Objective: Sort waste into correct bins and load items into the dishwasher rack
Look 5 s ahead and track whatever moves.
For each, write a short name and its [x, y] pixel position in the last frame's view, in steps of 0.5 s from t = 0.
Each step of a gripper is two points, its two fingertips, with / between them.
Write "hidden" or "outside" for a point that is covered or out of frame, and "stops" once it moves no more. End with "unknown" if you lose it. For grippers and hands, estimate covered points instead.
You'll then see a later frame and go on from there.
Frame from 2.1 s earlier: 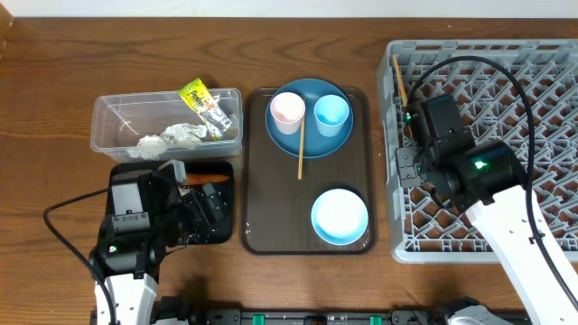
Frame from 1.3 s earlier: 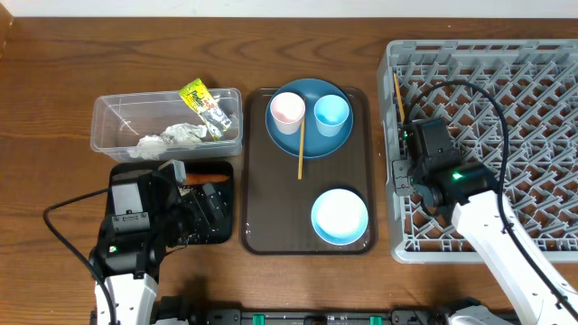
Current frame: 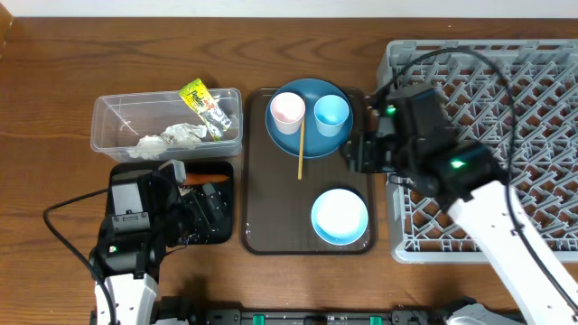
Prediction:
robot's right gripper: [337, 147]/[359, 147] [276, 165]/[316, 165] [290, 163]/[300, 164] [290, 167]/[304, 169] [293, 168]/[307, 171] stops

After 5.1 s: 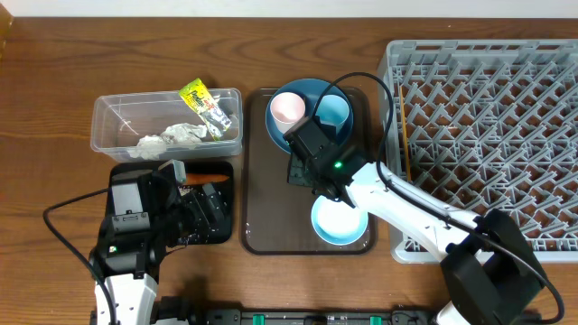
wooden chopstick: hidden hidden hidden hidden hidden hidden [320, 132] [351, 133] [383, 134] [407, 140] [407, 152]
robot's right gripper: [296, 167]/[307, 169] [296, 167]/[307, 169] [298, 171]/[306, 172] [298, 171]/[305, 172] [298, 168]/[302, 169] [306, 173]/[307, 173] [316, 169]/[316, 169] [371, 161]/[372, 161] [414, 161]/[415, 161] [406, 161]/[423, 161] [404, 171]/[424, 171]

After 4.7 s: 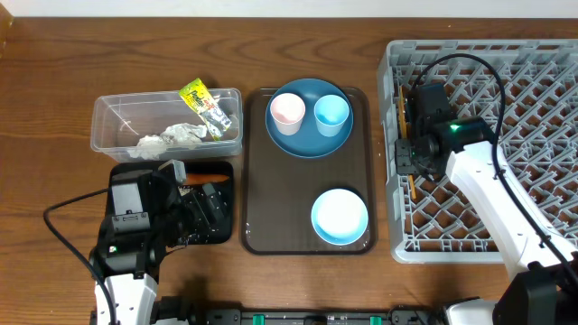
light blue bowl: [340, 217] [340, 217] [340, 217] [340, 217] [340, 217] [340, 217] [340, 217] [340, 217] [331, 214] [344, 179] [428, 114]
robot's right gripper: [405, 162]/[425, 161] [388, 169]/[409, 168] [339, 203]/[356, 196] [324, 213]/[341, 206] [314, 217]/[327, 213] [310, 222]/[322, 219] [309, 226]/[318, 223] [311, 224]/[313, 224] [308, 221]/[308, 221] [321, 189]/[321, 189] [416, 118]/[416, 118]

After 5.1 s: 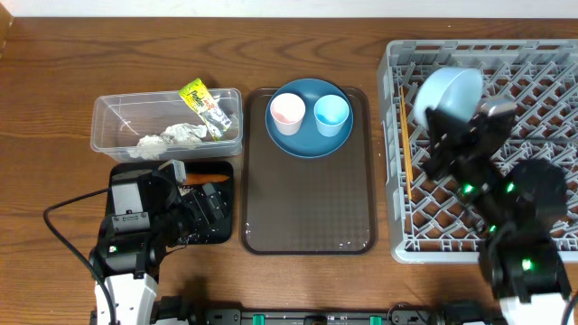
light blue bowl: [448, 99] [467, 62] [449, 50] [429, 60] [430, 65] [443, 75] [466, 91] [471, 104] stops
robot's right gripper: [430, 107]/[430, 107] [461, 54]/[461, 54] [445, 46]/[445, 46] [427, 62]/[427, 62] [443, 67]/[443, 67] [460, 80]/[460, 80] [485, 84]/[485, 85] [486, 82]/[486, 83] [487, 62]/[487, 63] [447, 45]/[448, 48] [444, 75]/[444, 75]

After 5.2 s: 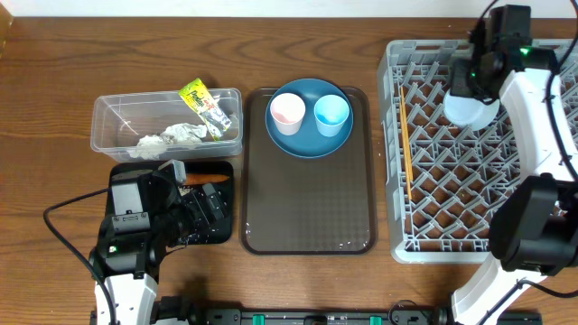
robot's left gripper: [199, 208]/[232, 193] [199, 208]/[232, 193] [199, 208]/[232, 193] [199, 208]/[232, 193] [199, 208]/[232, 193] [199, 208]/[232, 193] [199, 208]/[232, 193] [199, 208]/[232, 193] [202, 172]/[234, 163] [234, 185]/[264, 172] [235, 188]/[266, 172]
robot's right gripper: [467, 87]/[467, 87] [494, 104]/[494, 104] [494, 105]/[494, 105] [462, 84]/[462, 84] [491, 106]/[491, 106] [483, 102]/[489, 103] [420, 73]/[471, 72] [418, 75]/[468, 73] stops

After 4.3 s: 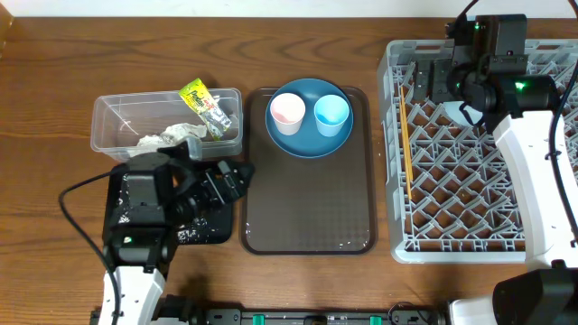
pink cup: [287, 113] [287, 113] [287, 113] [287, 113] [287, 113] [287, 113] [287, 113] [287, 113] [287, 113] [285, 112] [263, 84]
robot's left gripper: [225, 180]/[254, 167] [238, 187]/[267, 173] [225, 159]/[260, 141] [251, 137]/[280, 127] [262, 119]/[287, 109] [252, 93]/[277, 83] [262, 114]/[282, 108] [270, 116]/[286, 111] [271, 113]/[278, 111] [270, 113]/[271, 113] [243, 87]/[244, 87]

